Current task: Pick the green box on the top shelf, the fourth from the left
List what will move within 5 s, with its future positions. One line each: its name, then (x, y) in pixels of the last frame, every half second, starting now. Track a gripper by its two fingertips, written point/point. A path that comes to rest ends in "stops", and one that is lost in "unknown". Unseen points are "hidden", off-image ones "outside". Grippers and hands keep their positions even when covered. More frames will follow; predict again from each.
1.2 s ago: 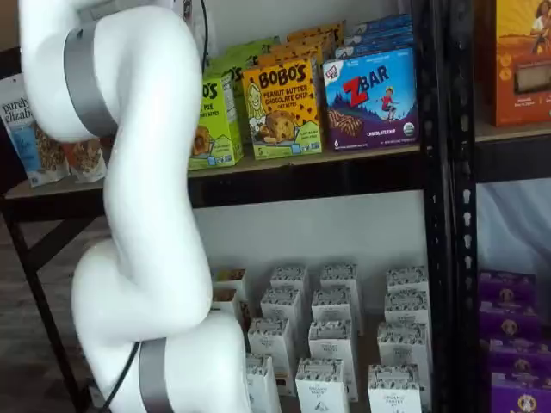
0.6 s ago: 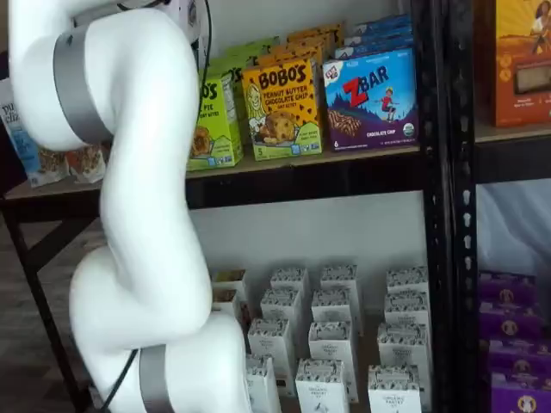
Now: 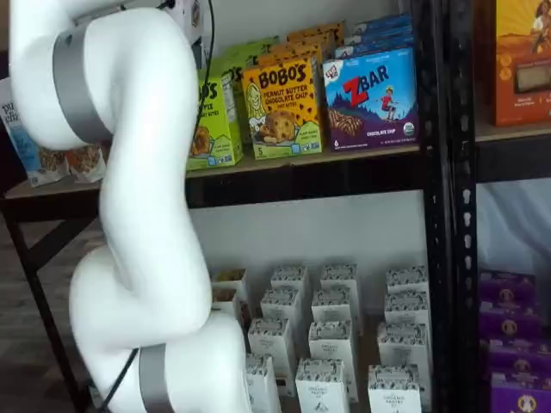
robot gripper: (180, 96)/(185, 90) (188, 92)/(193, 87) (192, 95)/(197, 90) (196, 99)/(200, 94) (198, 108)/(203, 102) stops

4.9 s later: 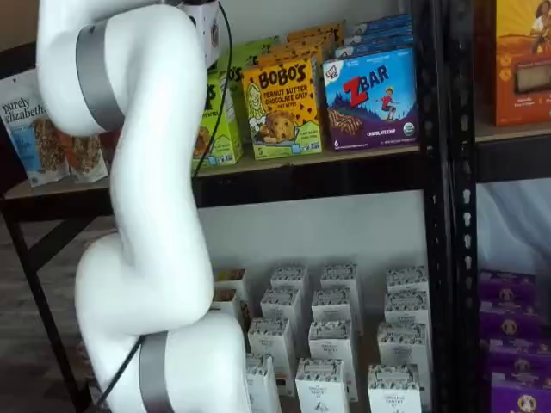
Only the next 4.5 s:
green Bobo's apple pie box: (201, 120) (202, 120) (202, 120) (201, 119) (198, 118) (194, 119) (193, 125) (195, 135) (196, 146) (198, 153)
robot gripper: (198, 106)/(202, 103) (198, 104)/(202, 102) (198, 104)/(202, 101) (196, 102)/(200, 100) (193, 101)/(197, 98) (190, 101)/(194, 98) (190, 107)/(194, 103) (191, 117)/(195, 112) (193, 128)/(197, 123) (195, 135)/(200, 130)

